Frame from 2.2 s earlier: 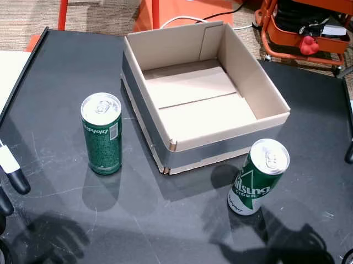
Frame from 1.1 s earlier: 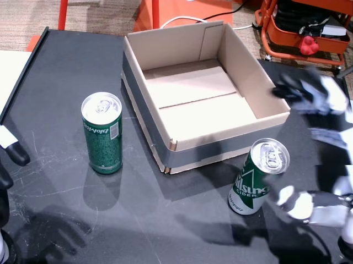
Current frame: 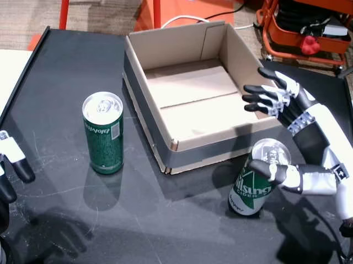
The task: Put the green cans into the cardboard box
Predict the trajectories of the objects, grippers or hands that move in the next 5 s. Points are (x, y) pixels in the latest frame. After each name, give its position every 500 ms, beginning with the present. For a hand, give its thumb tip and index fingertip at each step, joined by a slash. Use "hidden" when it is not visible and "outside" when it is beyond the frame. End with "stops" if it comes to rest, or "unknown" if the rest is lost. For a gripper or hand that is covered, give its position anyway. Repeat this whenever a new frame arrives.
green soda can: (257, 177) (257, 177) (257, 177) (257, 177) (257, 177) (257, 178) (254, 179) (261, 174) (276, 172) (291, 168) (296, 139)
left robot hand: (30, 178)/(11, 199) (28, 169)/(7, 193) (29, 169)/(7, 188) (31, 165)/(10, 190) (32, 166)/(12, 192) (26, 166)/(8, 195) (12, 145)/(0, 179) outside outside outside outside
right robot hand: (249, 164)/(259, 70) (250, 166)/(257, 76) (251, 177)/(256, 93) (253, 172)/(257, 99) (250, 165)/(253, 100) (235, 177)/(230, 110) (232, 179)/(224, 118) (244, 162)/(236, 121) (256, 147)/(252, 124) (265, 131)/(265, 121) (271, 99)/(270, 92)

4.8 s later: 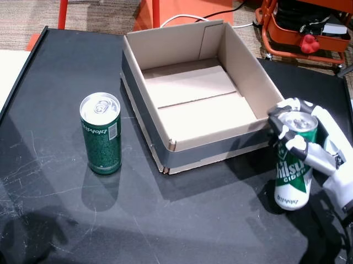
green soda can: (295, 161) (296, 106) (268, 40) (214, 12) (193, 60) (195, 83) (212, 66) (229, 48) (240, 65) (227, 104) (227, 107)
open cardboard box: (201, 98) (201, 98) (201, 98) (201, 98) (201, 98) (202, 97) (207, 95) (211, 92) (211, 92) (214, 91) (214, 91)
left robot hand: outside (15, 142)/(0, 151) (21, 139)/(3, 153) (28, 150)/(3, 175) (36, 142)/(12, 173) (38, 159)/(14, 188) (40, 167)/(18, 201) (41, 175)/(21, 213) (42, 173)/(19, 210) (37, 175)/(18, 216) (58, 134)/(17, 139)
right robot hand: (270, 119)/(269, 112) (272, 70)/(271, 62) (249, 26)/(250, 23) (183, 0)/(190, 0) (130, 60)/(143, 43) (142, 104)/(148, 83) (155, 79)/(165, 62) (167, 53)/(181, 41) (182, 71)/(197, 59) (202, 106)/(197, 49) (214, 115)/(211, 56)

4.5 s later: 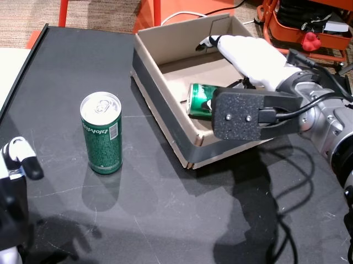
green soda can: (227, 104) (227, 107) (227, 110) (228, 112) stops
left robot hand: (37, 175)/(18, 216) (58, 134)/(17, 139) (79, 93)/(17, 62) (105, 65)/(31, 0) (145, 92)/(104, 0) (149, 119)/(119, 22) (139, 116)/(107, 26) (124, 107)/(92, 37) (125, 108)/(92, 44) (123, 113)/(90, 53) (124, 113)/(92, 53)
right robot hand: (202, 106)/(197, 49) (214, 115)/(211, 56) (226, 124)/(226, 63) (242, 128)/(246, 68) (276, 116)/(285, 67) (305, 111)/(318, 66) (339, 101)/(346, 56) outside outside outside outside

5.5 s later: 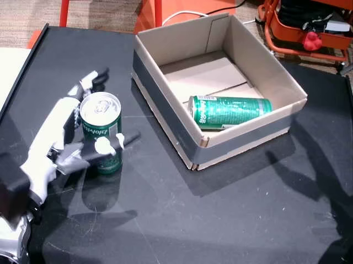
green soda can: (103, 134) (112, 134) (110, 133) (102, 133) (91, 135) (83, 131) (75, 119) (68, 105) (63, 81) (74, 60) (145, 52)
left robot hand: (140, 135)/(108, 70) (154, 154)/(126, 84) (145, 136)/(128, 85) (124, 111)/(124, 89) (109, 99)/(111, 90) (102, 93)/(102, 81) (98, 91)/(93, 64) (94, 81)/(90, 52) (96, 67)/(95, 32) (111, 60)/(116, 21) (177, 81)/(203, 46)

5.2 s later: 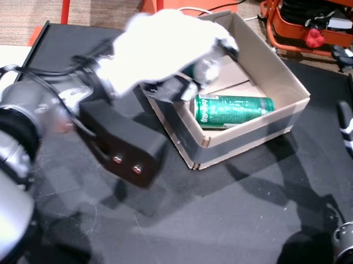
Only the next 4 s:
green soda can: (231, 112) (231, 112) (231, 112) (236, 116) (240, 119) stops
green soda can: (174, 48) (210, 64) (221, 71) (221, 76) (219, 76) (213, 71) stops
left robot hand: (203, 89)/(237, 56) (238, 104)/(271, 77) (250, 109)/(284, 78) (246, 122)/(281, 70) (236, 106)/(266, 51) (224, 58)/(243, 20) outside outside outside
right robot hand: (341, 103)/(334, 49) (350, 100)/(339, 39) outside outside outside (352, 94)/(344, 40) outside outside outside

